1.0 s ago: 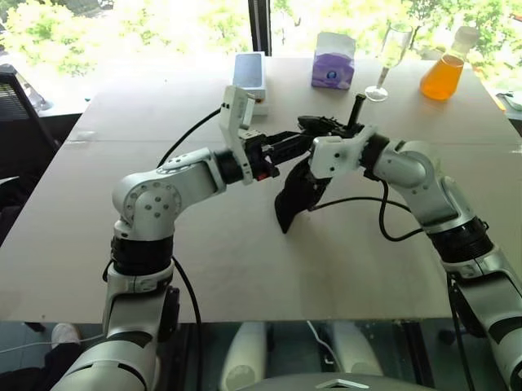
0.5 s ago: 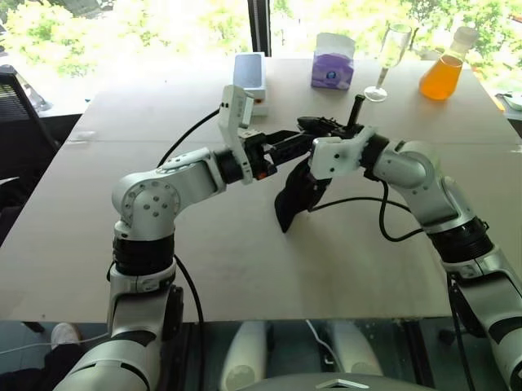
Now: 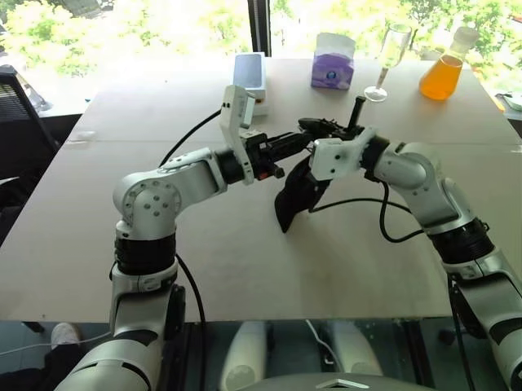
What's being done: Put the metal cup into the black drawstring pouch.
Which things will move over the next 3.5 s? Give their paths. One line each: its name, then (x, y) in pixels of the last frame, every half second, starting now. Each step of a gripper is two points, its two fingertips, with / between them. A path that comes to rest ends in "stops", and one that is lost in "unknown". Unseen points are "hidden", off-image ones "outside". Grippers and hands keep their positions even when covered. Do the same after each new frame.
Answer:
black drawstring pouch: (303, 189) (295, 195) (294, 201) (295, 204) (295, 202) (307, 194) (325, 204) (338, 209)
left gripper: (311, 135)/(315, 137) (300, 163)/(303, 165) (299, 173)/(303, 175) (307, 180)/(310, 183) (304, 175)/(308, 179) (324, 164)/(333, 170) (260, 160)/(282, 165) (220, 170)/(248, 178)
right gripper: (298, 121)/(299, 125) (314, 116)/(315, 122) (354, 101)/(352, 107) (380, 103)/(378, 109) (390, 112)/(387, 117) (407, 160)/(403, 165) (431, 173)/(412, 190) (445, 192)/(418, 219)

